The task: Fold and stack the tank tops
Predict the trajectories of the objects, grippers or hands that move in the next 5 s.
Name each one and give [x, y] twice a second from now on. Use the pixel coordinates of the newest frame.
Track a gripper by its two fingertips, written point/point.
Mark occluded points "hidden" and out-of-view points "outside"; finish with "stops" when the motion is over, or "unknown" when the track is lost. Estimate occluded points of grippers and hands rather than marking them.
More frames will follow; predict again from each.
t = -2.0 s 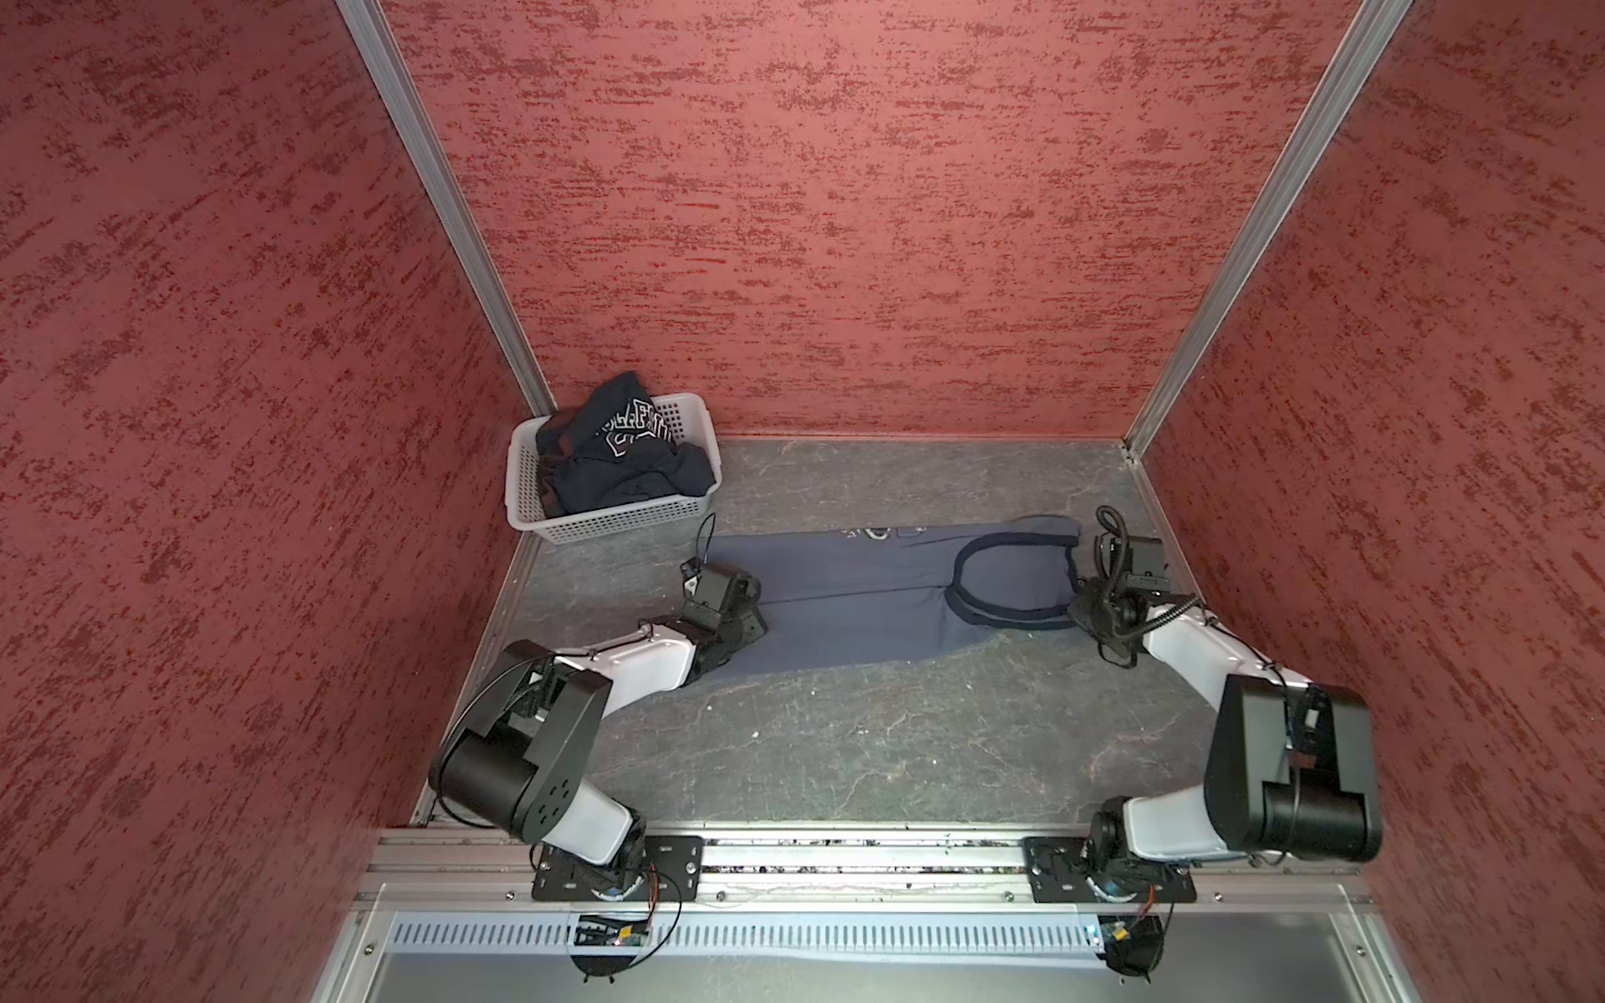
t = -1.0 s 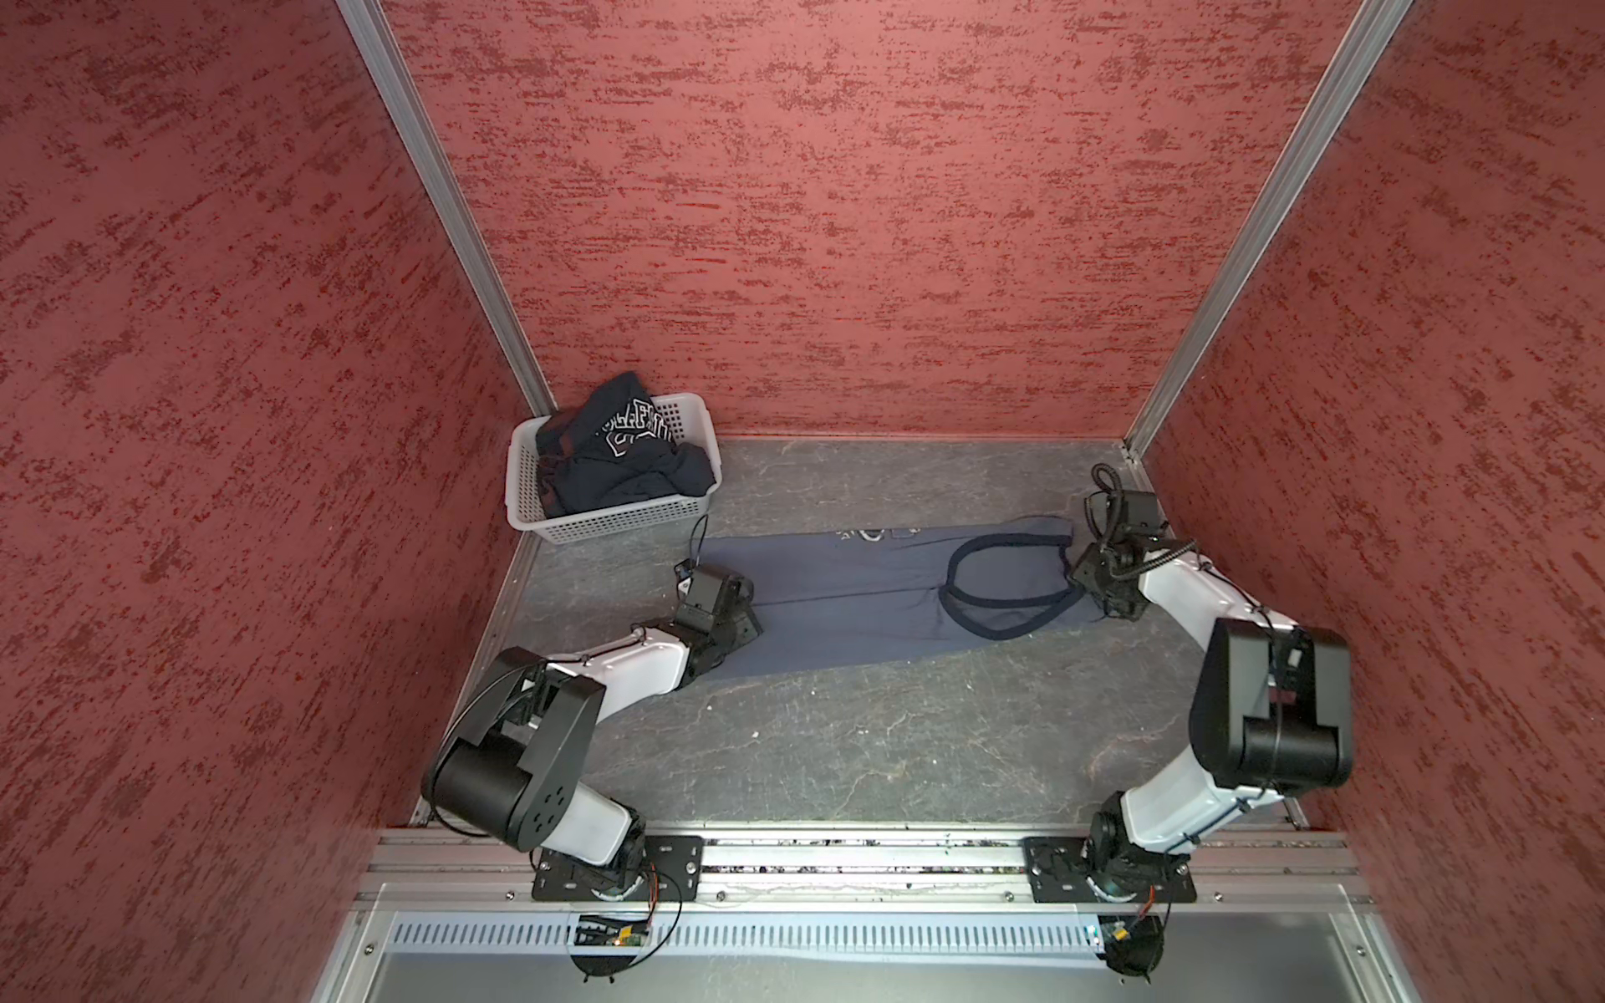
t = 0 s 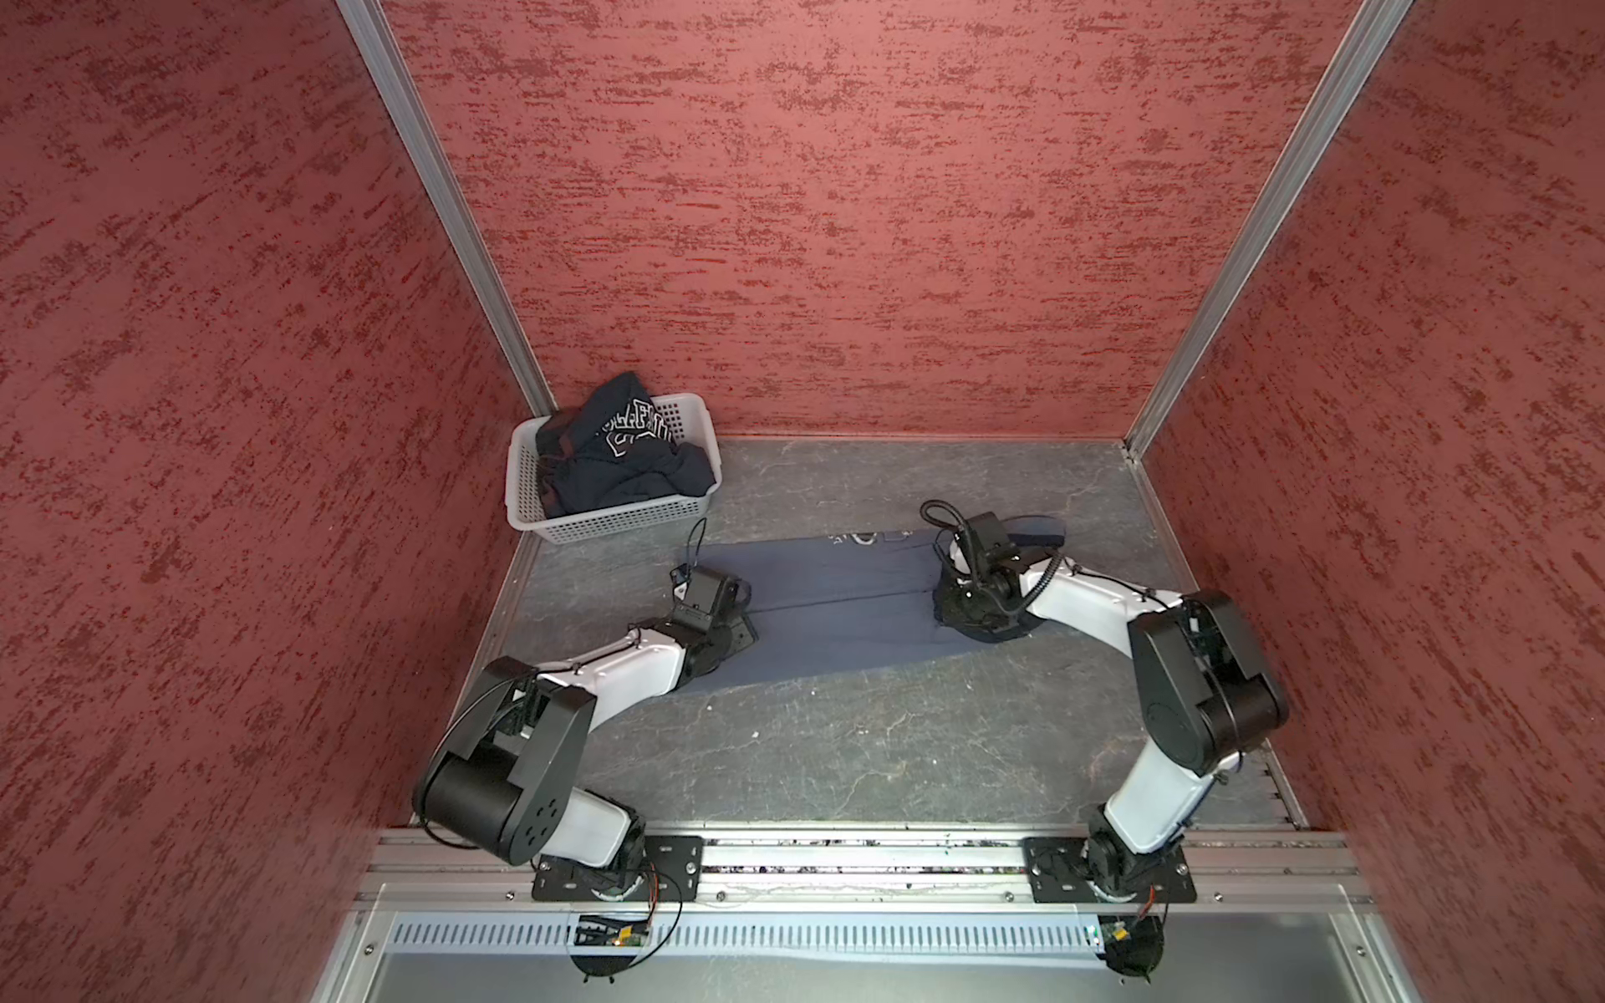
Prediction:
blue-grey printed tank top: [860, 602] [858, 599] [850, 604] [850, 604] [842, 595] [854, 606] [863, 617] [864, 619] [878, 629] stops
robot's left gripper: [716, 643]/[746, 626] [714, 647]/[744, 629] [706, 652]/[737, 633] [704, 652]/[735, 632] [720, 666]/[753, 649] [816, 720]/[856, 713] [750, 668]/[790, 656] [753, 677]/[790, 669] [808, 751]/[849, 753] [774, 741]/[820, 736] [752, 780]/[792, 771]
robot's right gripper: [936, 614]/[959, 616] [937, 587]/[938, 587] [941, 606]/[965, 606] [947, 611]/[987, 617] [956, 601]/[990, 606] [939, 533]/[973, 534] [926, 581]/[964, 581] [906, 609]/[940, 609] [896, 568]/[929, 567] [941, 588]/[981, 592] [953, 739]/[982, 749]

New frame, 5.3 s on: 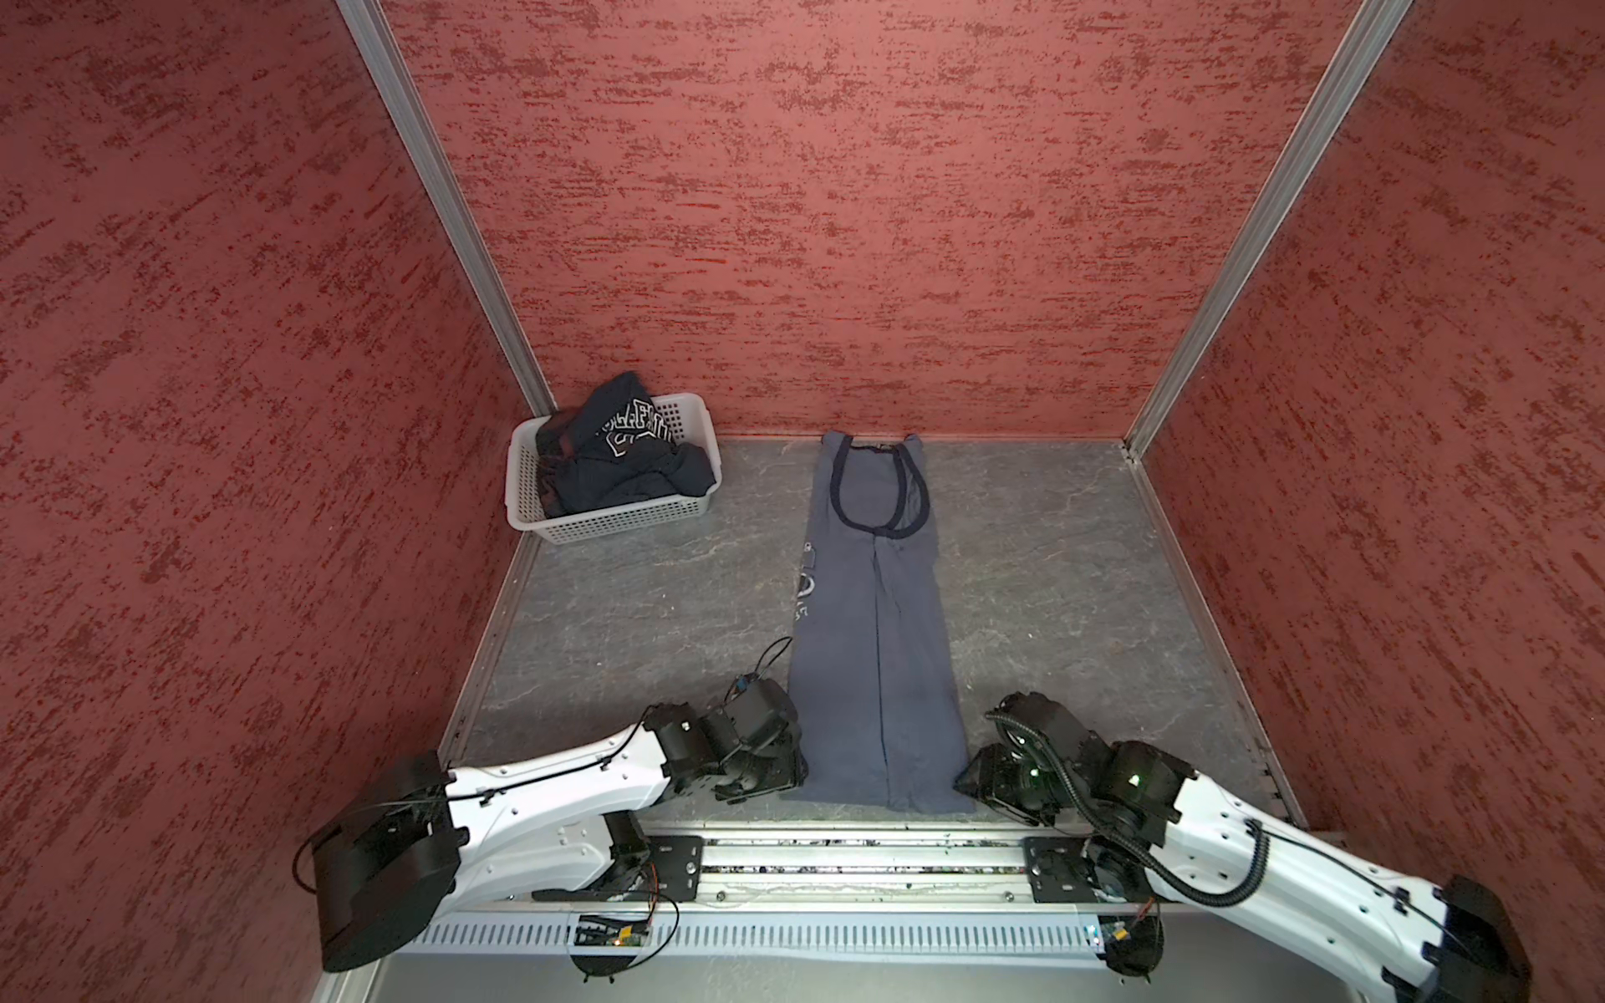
blue-grey printed tank top: [878, 632] [878, 632] [876, 594] [874, 558] [873, 547] [873, 547] [873, 547] [873, 547] [874, 549] [874, 571] [873, 603]
robot's left gripper: [769, 783]/[806, 774] [786, 787]/[804, 784] [817, 707]/[819, 706] [821, 567]/[821, 566] [813, 543]/[830, 536] [791, 558]/[824, 549] [774, 656]/[805, 649] [788, 651]/[810, 642] [805, 644]/[810, 641] [815, 645]/[816, 645] [810, 609]/[811, 609]
robot's right gripper: [955, 788]/[979, 799] [954, 797]/[961, 801] [950, 713]/[951, 714] [940, 570]/[941, 571] [921, 541]/[939, 548] [924, 559]/[955, 565] [954, 662]/[979, 673] [939, 650]/[960, 663] [940, 650]/[942, 652] [959, 652]/[959, 653] [968, 586]/[968, 586]

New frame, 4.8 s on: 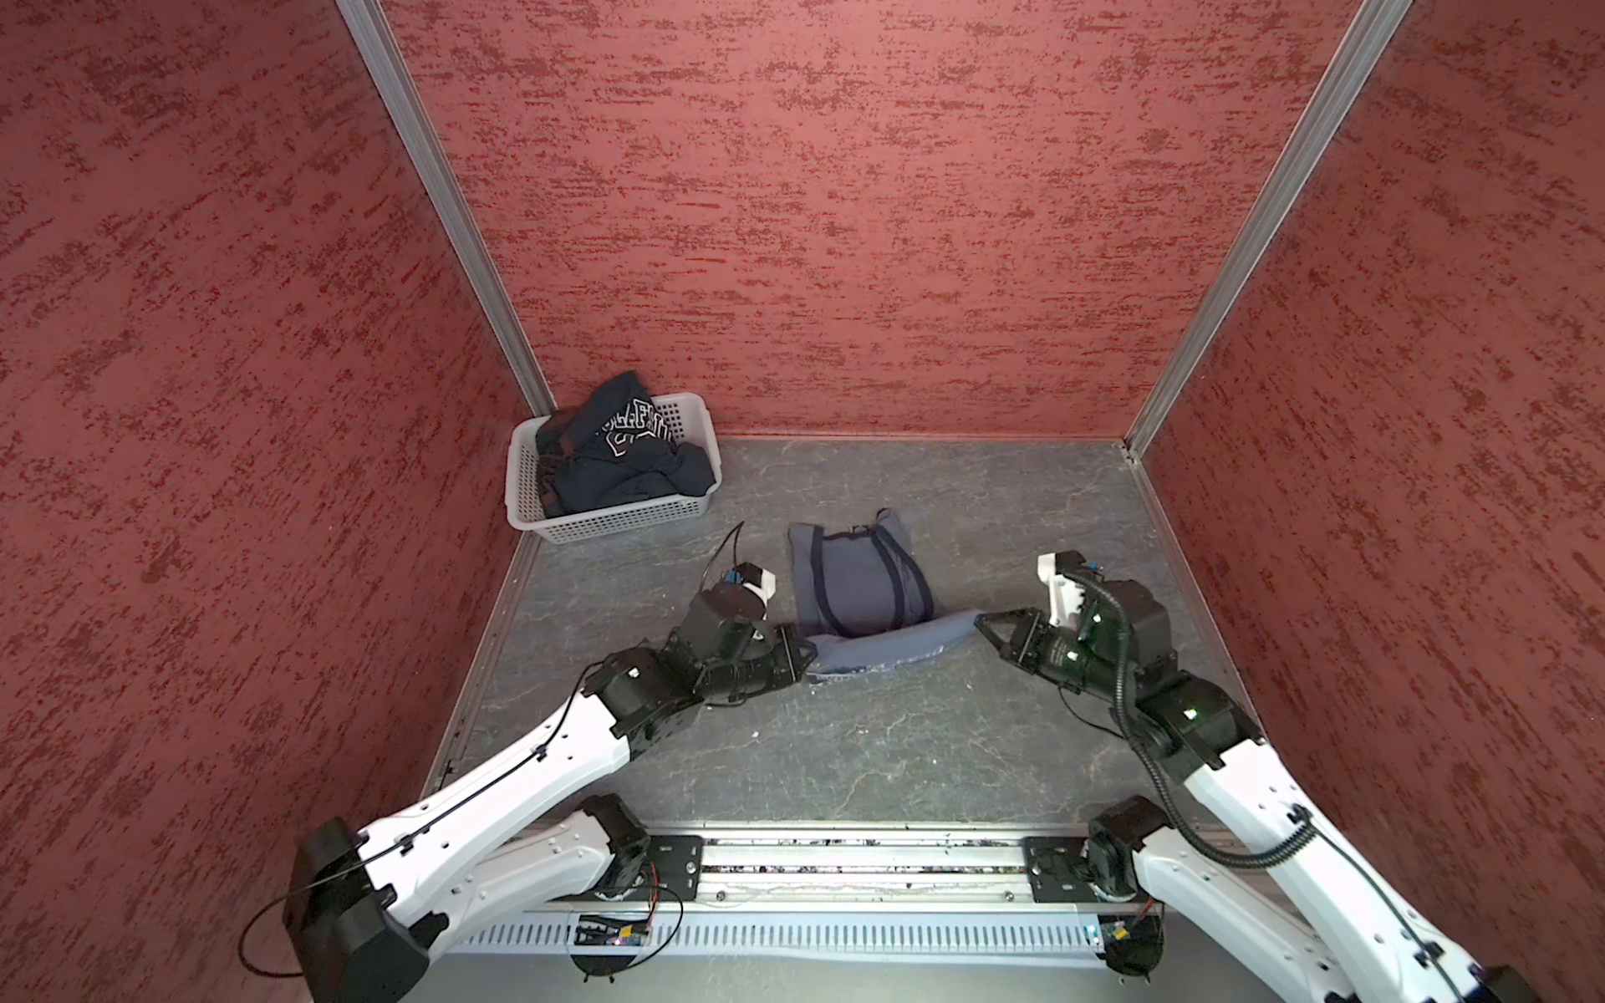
blue-grey printed tank top: [873, 599] [873, 608] [865, 605] [882, 597] [906, 588] [920, 580] [936, 569] [990, 544] [1044, 519] [1070, 513] [1071, 514]
robot's left gripper: [814, 652]/[815, 652] [796, 575]/[797, 574] [773, 530]/[797, 509] [778, 591]/[814, 574] [805, 593]/[826, 583] [836, 573]/[866, 561] [736, 614]/[774, 596] [694, 625]/[730, 601] [680, 626]/[716, 600] [651, 504]/[697, 470] [657, 468]/[691, 441]
robot's right gripper: [975, 622]/[975, 623] [939, 542]/[939, 542] [905, 496]/[926, 506] [889, 556]/[921, 558] [906, 573]/[940, 575] [953, 533]/[1004, 541] [894, 596]/[948, 589] [975, 545]/[1028, 544] [1029, 526]/[1084, 524] [1006, 508]/[1064, 525] [982, 600]/[1031, 617]

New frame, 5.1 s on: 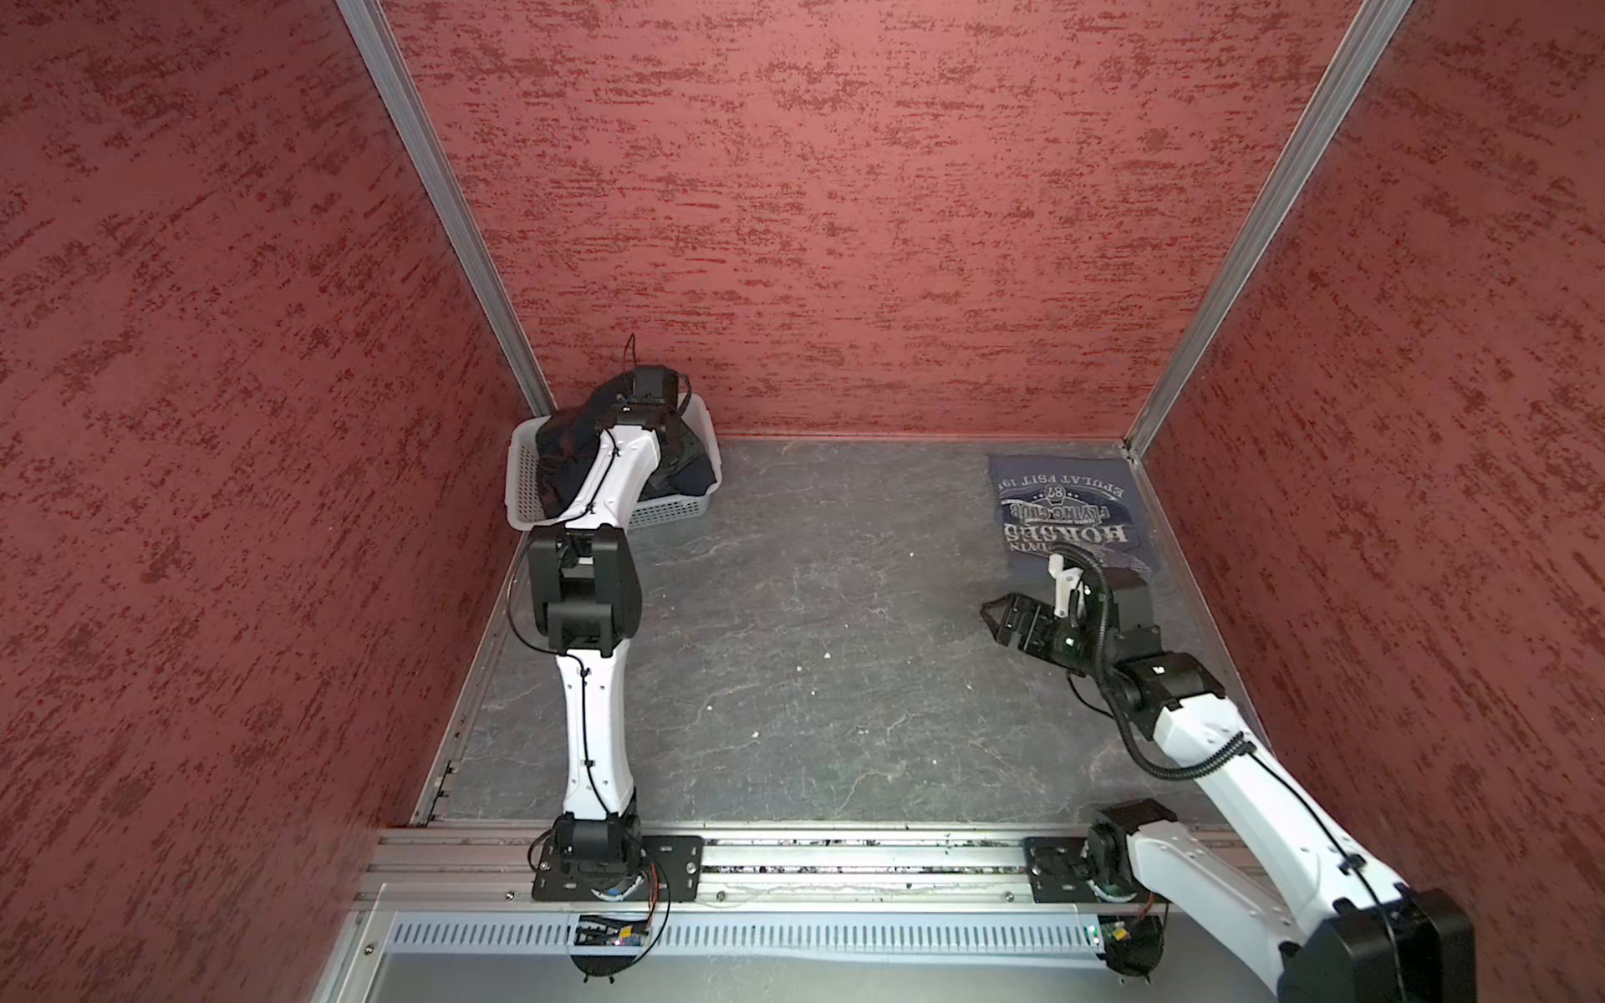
navy tank top with red trim: [619, 451] [622, 449] [776, 544] [930, 639] [923, 667] [895, 654] [893, 657] [882, 653] [868, 648] [867, 621] [862, 636]
robot's left gripper: [664, 470]/[689, 450] [674, 431]/[675, 430] [818, 276]/[820, 276] [868, 502]/[874, 502] [782, 632]/[832, 628] [911, 687]/[962, 697] [915, 678]/[916, 678] [806, 658]/[807, 657] [756, 667]/[757, 667] [692, 566]/[697, 564] [691, 655]/[740, 632]
robot's right gripper: [980, 610]/[1028, 627] [990, 621]/[1039, 640] [995, 618]/[1045, 639] [1004, 615]/[1056, 637] [991, 628]/[1040, 649] [990, 627]/[1039, 647] [994, 639]/[1042, 658] [956, 657]/[994, 668] [974, 626]/[975, 626] [1088, 490]/[1089, 491] [1014, 579]/[1028, 581]

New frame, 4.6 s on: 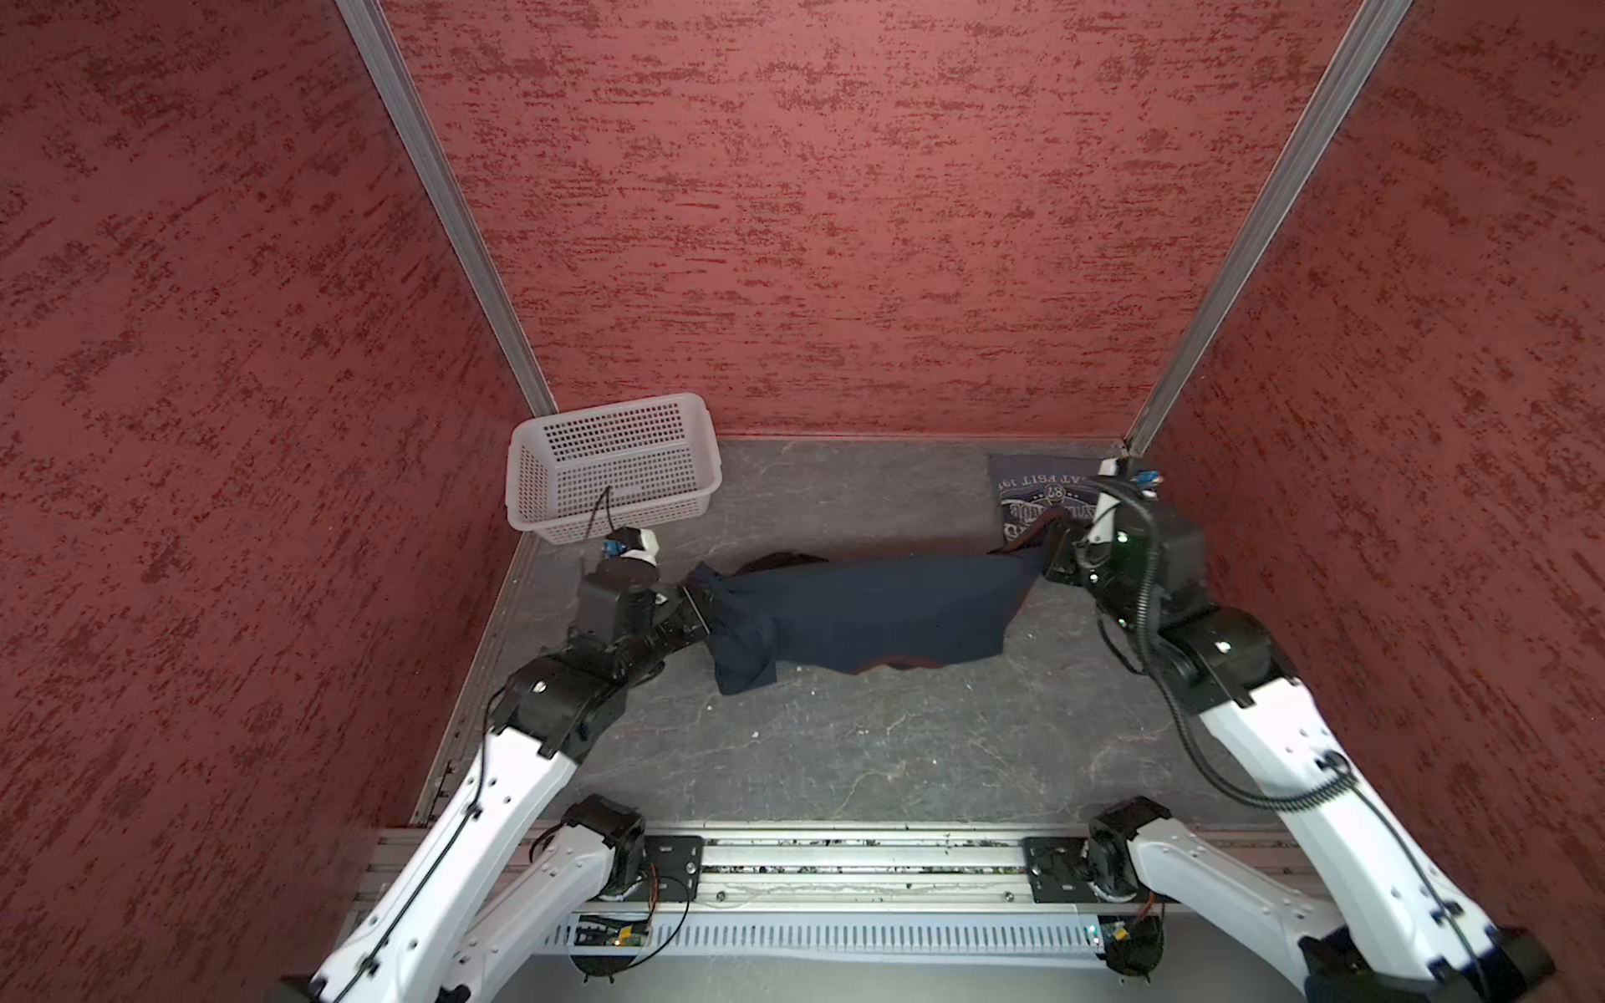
navy tank top with red trim: [868, 614] [860, 642] [853, 644] [861, 632] [869, 619] [848, 629] [843, 632] [832, 630] [818, 627] [816, 625] [810, 608]
robot's left gripper: [700, 595]/[713, 589] [699, 656]/[752, 638] [728, 704]/[777, 697] [750, 694]/[759, 693] [705, 593]/[706, 593] [662, 589]/[665, 587] [671, 606]/[674, 605] [666, 608]/[668, 606] [654, 606]/[656, 604] [650, 610]/[652, 608] [631, 553]/[632, 552]
robot's right gripper: [1058, 521]/[1058, 521] [1013, 572]/[1033, 575] [1003, 621]/[1044, 634] [998, 664]/[1012, 670] [1061, 553]/[1062, 553] [989, 516]/[1000, 518] [974, 589]/[1015, 593] [973, 688]/[1015, 694] [973, 612]/[1009, 616] [989, 597]/[1003, 598] [1026, 550]/[1027, 550]

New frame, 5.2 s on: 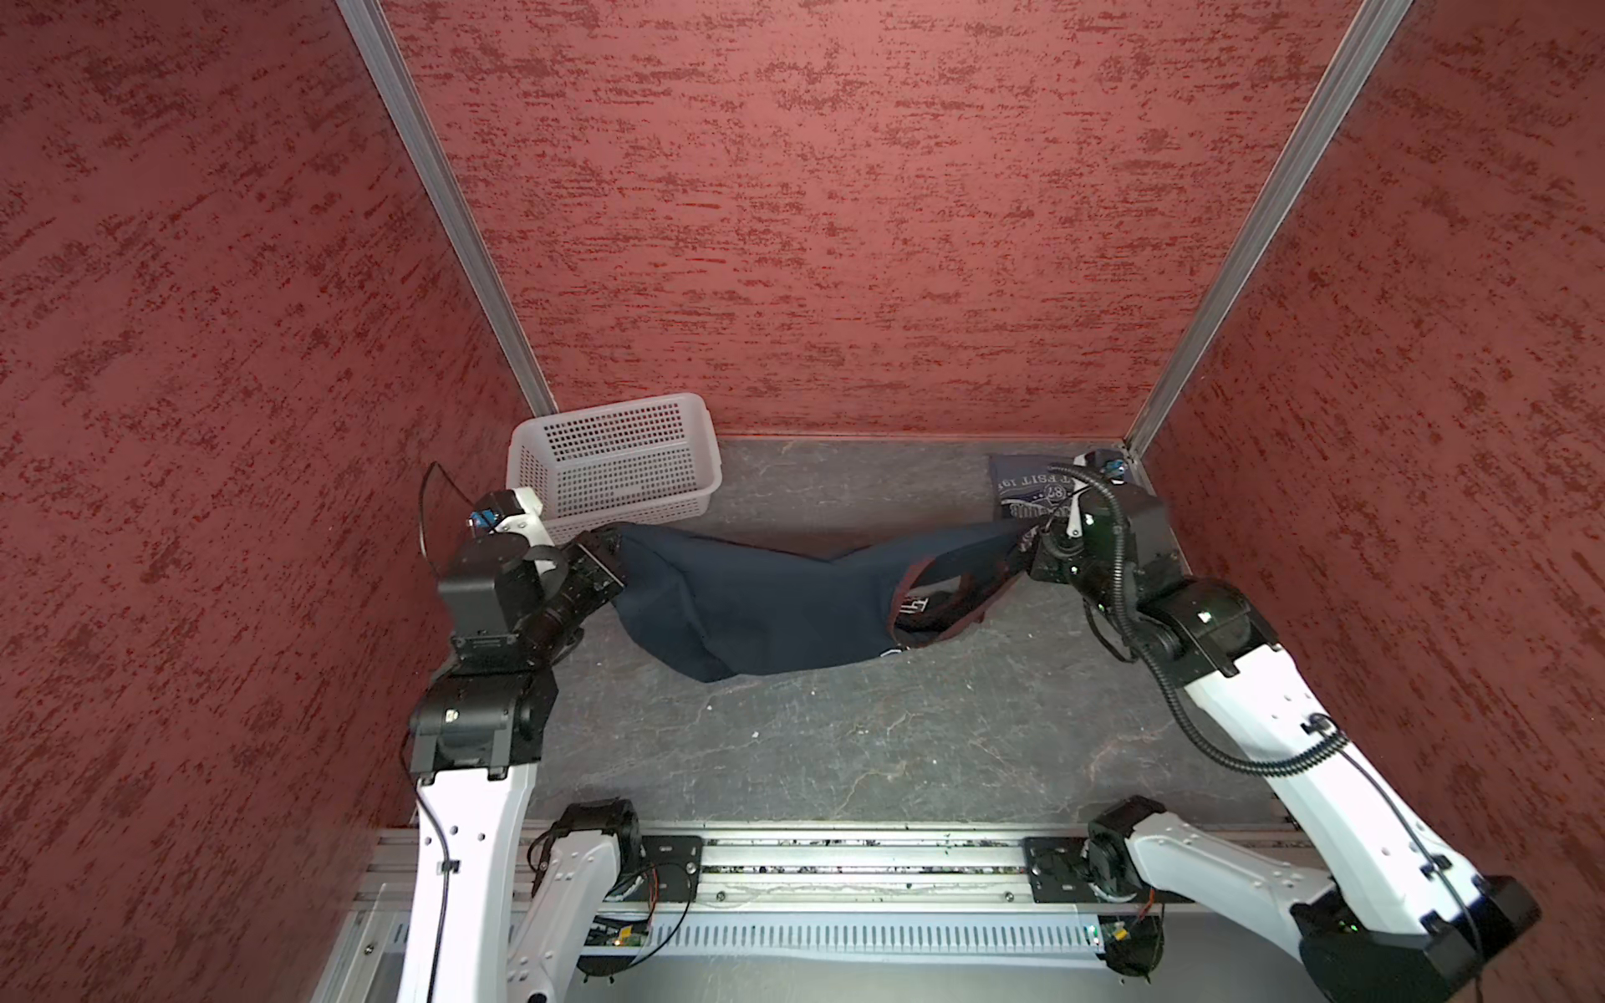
navy tank top with red trim: [807, 597] [820, 627] [820, 627] [820, 627] [832, 626] [871, 622] [873, 624] [873, 624] [873, 624] [840, 574] [842, 626]
robot's left gripper: [616, 536]/[619, 534] [651, 572]/[654, 569] [651, 578]/[656, 574] [650, 579]/[655, 575] [640, 580]/[645, 576] [689, 620]/[719, 609] [735, 662]/[766, 657] [748, 650]/[769, 645] [742, 626]/[746, 625] [618, 511]/[618, 511] [640, 597]/[640, 597]
robot's right gripper: [1042, 527]/[1043, 527] [976, 573]/[1005, 575] [961, 598]/[999, 599] [969, 589]/[999, 588] [1023, 577]/[1025, 577] [1063, 571]/[1064, 571] [1060, 577]/[1062, 578] [1059, 579]/[1060, 579] [1060, 579]/[1061, 579] [1114, 532]/[1116, 532] [1056, 575]/[1057, 575]

